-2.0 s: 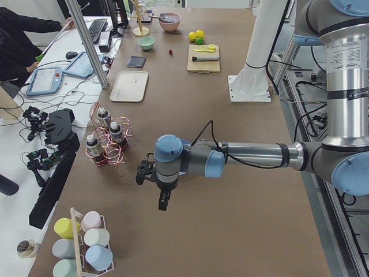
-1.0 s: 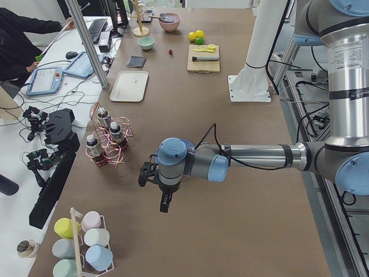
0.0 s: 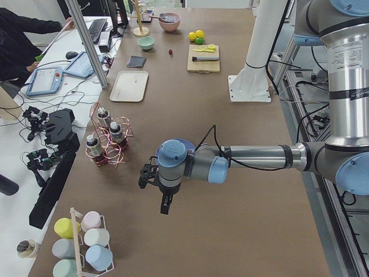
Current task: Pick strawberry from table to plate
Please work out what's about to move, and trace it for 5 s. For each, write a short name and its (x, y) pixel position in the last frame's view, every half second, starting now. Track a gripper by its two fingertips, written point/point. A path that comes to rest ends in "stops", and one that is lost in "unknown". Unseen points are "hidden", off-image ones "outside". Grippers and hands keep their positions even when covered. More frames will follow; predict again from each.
blue plate: (177, 155) (177, 155) (177, 155) (177, 155) (177, 155) (177, 155) (177, 155) (177, 154) (178, 152) (179, 150) (171, 131)
robot's left gripper: (166, 211)/(171, 190) (165, 211)/(171, 191) (167, 212)/(172, 192) (165, 211)/(170, 190) (157, 206)/(164, 186) (150, 196)/(158, 177) (151, 188)/(158, 169) (160, 180)/(165, 163) (167, 180)/(171, 166) (173, 170)/(173, 169) (167, 150)/(167, 149)
robot's right gripper: (182, 4)/outside (182, 4)/outside (182, 4)/outside (182, 4)/outside (181, 2)/outside (178, 5)/(178, 2) (177, 10)/(177, 7) (174, 12)/(175, 9) (174, 13)/(174, 10) (172, 14)/(173, 11) (171, 16)/(171, 12)

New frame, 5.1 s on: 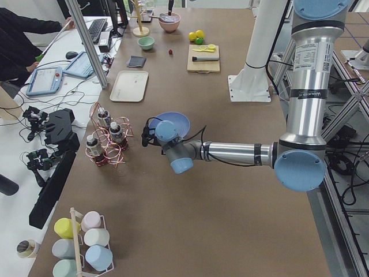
blue plate: (170, 126) (174, 107) (178, 88) (185, 81) (191, 80) (191, 81) stops
red strawberry: (171, 52) (171, 52) (171, 52) (171, 52) (171, 52) (171, 52) (171, 52) (170, 52) (170, 52) (169, 50) (166, 45)
robot's left gripper: (165, 144)/(165, 143) (163, 115)/(163, 114) (178, 97)/(178, 96) (192, 91)/(192, 91) (194, 91)/(194, 90) (193, 92)/(193, 91) (190, 95)/(188, 86) (188, 97)/(186, 85) (186, 99)/(184, 86) (179, 98)/(179, 86) (171, 101)/(172, 88)
robot's right gripper: (170, 17)/(171, 13) (167, 26)/(168, 23) (166, 32)/(168, 28) (167, 34)/(169, 30) (169, 40)/(171, 35) (171, 47)/(172, 42) (172, 51)/(173, 45) (171, 53)/(172, 47) (170, 54)/(171, 49) (168, 52)/(168, 50) (165, 47)/(166, 45)

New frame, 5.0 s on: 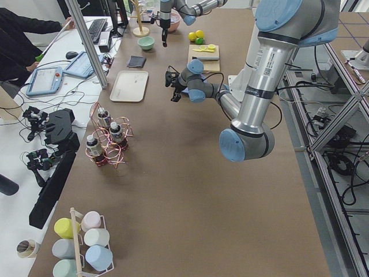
red strawberry: (165, 44) (176, 56) (187, 68) (192, 76) (192, 78) (192, 80) stops
robot's left gripper: (172, 101)/(172, 88) (163, 111)/(165, 98) (160, 129)/(163, 116) (152, 145)/(158, 131) (146, 155)/(153, 140) (145, 156)/(152, 141) (140, 164)/(148, 148) (138, 186)/(148, 168) (148, 205)/(157, 185) (152, 210)/(160, 190) (154, 212)/(162, 191)
robot's right gripper: (165, 47)/(165, 45) (173, 55)/(173, 53) (187, 71)/(187, 69) (192, 80)/(192, 77) (191, 83)/(191, 80) (189, 79)/(189, 72) (179, 54)/(181, 47) (176, 27)/(175, 21) (180, 12)/(180, 7) (182, 8)/(181, 4) (181, 7)/(181, 3)

